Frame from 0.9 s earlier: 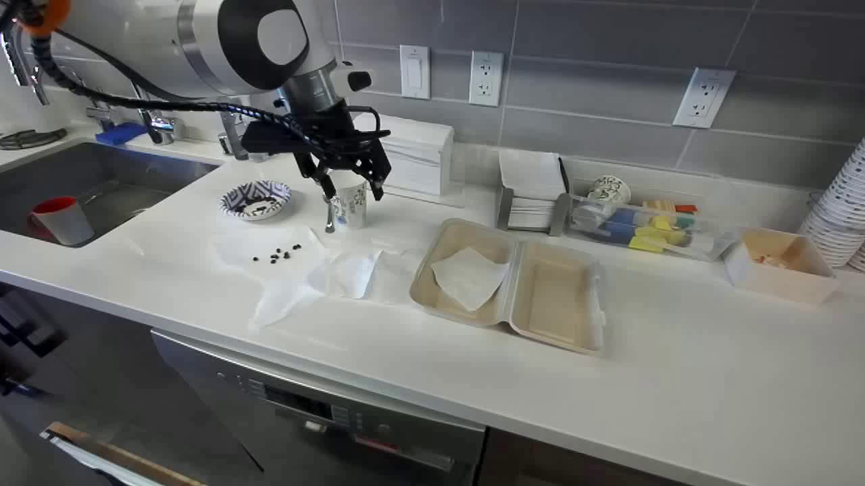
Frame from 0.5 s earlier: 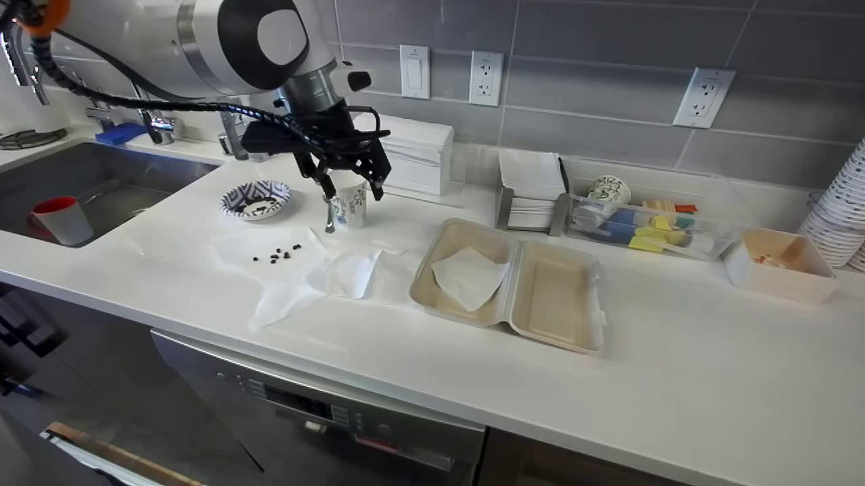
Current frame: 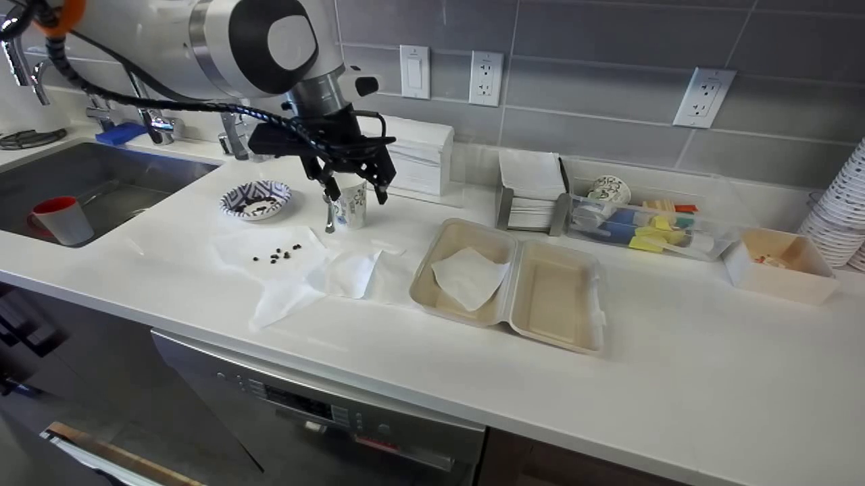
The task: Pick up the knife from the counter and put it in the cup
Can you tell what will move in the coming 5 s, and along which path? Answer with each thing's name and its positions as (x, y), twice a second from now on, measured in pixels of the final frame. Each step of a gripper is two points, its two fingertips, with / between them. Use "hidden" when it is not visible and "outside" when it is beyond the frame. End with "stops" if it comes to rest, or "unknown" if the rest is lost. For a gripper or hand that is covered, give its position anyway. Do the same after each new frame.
white plastic knife: (392, 248) (392, 248) (392, 248) (392, 248) (392, 248) (392, 248) (392, 248) (393, 248) (399, 242) (408, 223) (408, 203)
gripper: (383, 201)/(339, 199) (401, 213)/(361, 205) (409, 231)/(376, 220) (413, 244)/(388, 235) (412, 253)/(391, 245) (410, 256)/(393, 250) (408, 255)/(395, 251) (402, 253)/(398, 251) (409, 237)/(405, 236) (424, 209)/(419, 208) (437, 184)/(433, 182)

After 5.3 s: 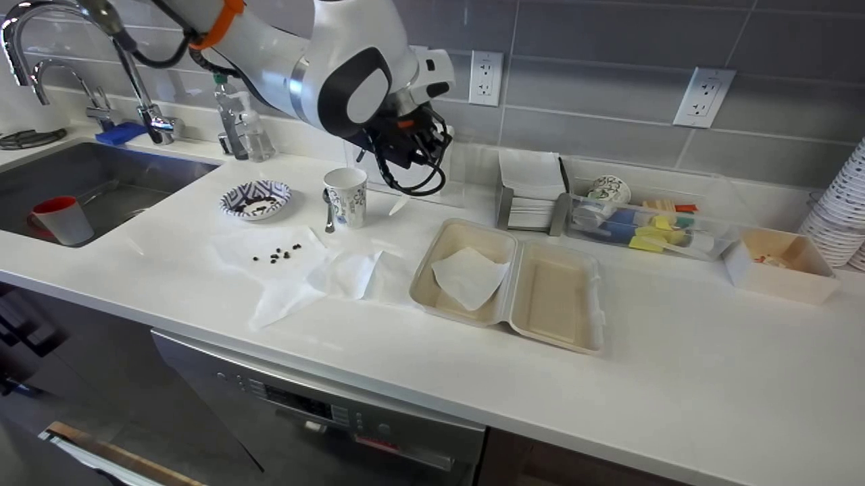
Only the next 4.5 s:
white plastic knife: (408, 190) (367, 157) (346, 150) (347, 169) (347, 188) (349, 189) stops
gripper: (434, 160)/(430, 158) (382, 112)/(377, 111) (358, 103)/(353, 102) (362, 122)/(357, 122) (363, 148)/(358, 148) (365, 160)/(354, 159) (373, 153)/(341, 151) (403, 189)/(362, 188) (366, 182)/(320, 184) unknown

